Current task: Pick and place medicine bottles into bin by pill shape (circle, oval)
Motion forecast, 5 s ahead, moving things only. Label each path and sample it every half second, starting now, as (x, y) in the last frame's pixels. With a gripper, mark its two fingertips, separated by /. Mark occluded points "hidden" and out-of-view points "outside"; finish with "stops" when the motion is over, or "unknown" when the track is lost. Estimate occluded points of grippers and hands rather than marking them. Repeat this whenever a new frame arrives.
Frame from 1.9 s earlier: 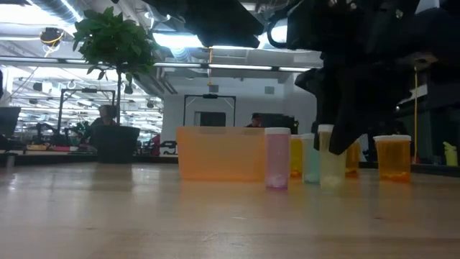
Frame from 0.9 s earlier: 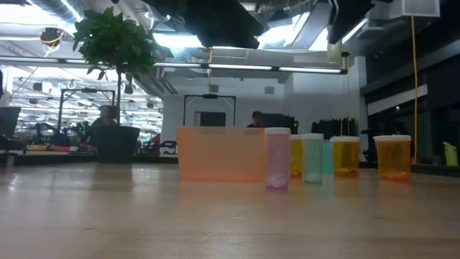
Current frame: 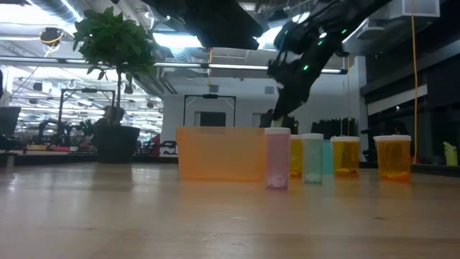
robot's right gripper: (272, 121)/(274, 121) (264, 149)/(266, 149) (262, 142)/(267, 143) (278, 87)/(283, 93) (324, 10)/(317, 26) (357, 61)/(346, 73) (364, 84)/(344, 95) (363, 83)/(343, 94) (358, 76)/(337, 88) (361, 75)/(341, 89) (373, 98)/(348, 111)

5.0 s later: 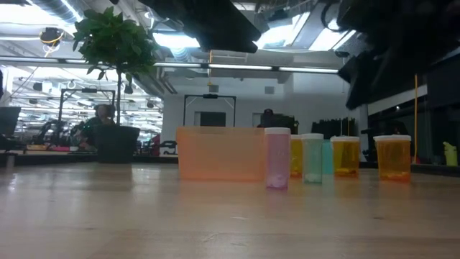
pale green pill bottle: (312, 158) (312, 158) (312, 158) (312, 158) (312, 158) (312, 158) (313, 146) (308, 127) (296, 125) (288, 124) hidden
robot's right gripper: (373, 98)/(348, 111) (366, 101)/(342, 112) (378, 113)/(353, 122) (338, 149)/(324, 146) (310, 143)/(299, 142) (311, 143)/(302, 143) (306, 142)/(301, 142) (306, 73)/(302, 77) (287, 84)/(289, 84) (280, 132)/(283, 132) (274, 144)/(279, 143)

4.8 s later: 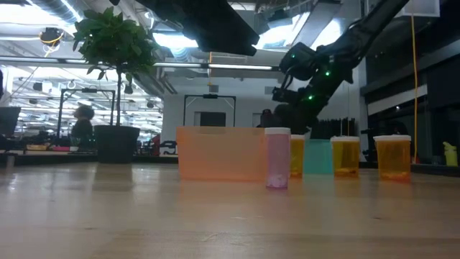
pink pill bottle: (277, 158) (277, 158) (277, 158) (277, 158) (277, 158) (277, 158) (277, 158) (279, 155) (287, 137) (299, 85) (301, 113)
robot's right gripper: (277, 146)/(280, 145) (276, 138)/(282, 138) (277, 95)/(282, 98) (318, 64)/(307, 74) (332, 92)/(314, 100) (325, 132)/(303, 136) (285, 144)/(271, 146) (276, 141)/(265, 142) (277, 130)/(271, 132) (301, 61)/(302, 63) (297, 109)/(299, 108)

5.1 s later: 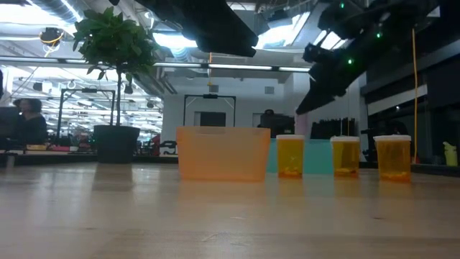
pink pill bottle: (301, 123) (310, 144) hidden hidden hidden hidden hidden hidden hidden hidden hidden
robot's right gripper: (297, 114)/(300, 113) (308, 135)/(310, 135) (307, 146)/(309, 145) (304, 145)/(308, 144) (297, 125)/(302, 125) (308, 65)/(308, 74) (339, 64)/(327, 78) (338, 82)/(325, 93) (320, 113)/(314, 120) (315, 139)/(308, 142) (306, 145)/(299, 147)

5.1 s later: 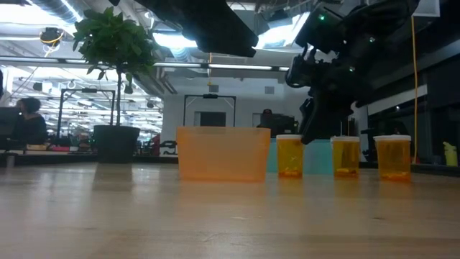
amber pill bottle: (290, 156) (290, 156) (291, 156) (291, 156) (291, 156) (285, 137) (262, 98) (237, 110) (225, 119) (224, 138) hidden
robot's left gripper: (257, 54)/(259, 44) (256, 54)/(258, 44) (257, 45)/(257, 38) (241, 21)/(239, 12) (213, 8)/outside (212, 9)/outside (189, 42)/(176, 40) (164, 59)/(153, 55) (148, 59)/(144, 53) (135, 65)/(134, 57) (138, 73)/(133, 63)
robot's right gripper: (302, 143)/(295, 145) (293, 149)/(285, 149) (292, 144)/(285, 145) (290, 144)/(284, 144) (291, 145)/(285, 145) (287, 129)/(282, 131) (255, 72)/(257, 76) (234, 104)/(237, 107) (221, 104)/(224, 109) (220, 122)/(225, 125) (217, 141)/(223, 142)

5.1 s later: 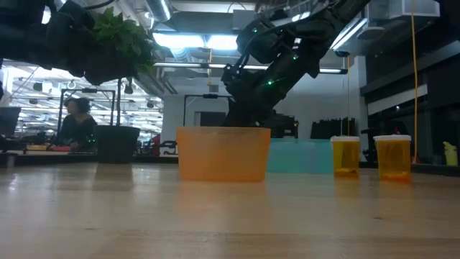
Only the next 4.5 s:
robot's left gripper: (138, 72)/(133, 62) (136, 82)/(130, 73) (135, 87)/(127, 78) (136, 87)/(129, 83) stops
robot's right gripper: (217, 141)/(223, 142) (216, 141)/(224, 142) (216, 96)/(224, 103) (310, 65)/(307, 72) (405, 65)/(395, 74) outside outside outside outside outside

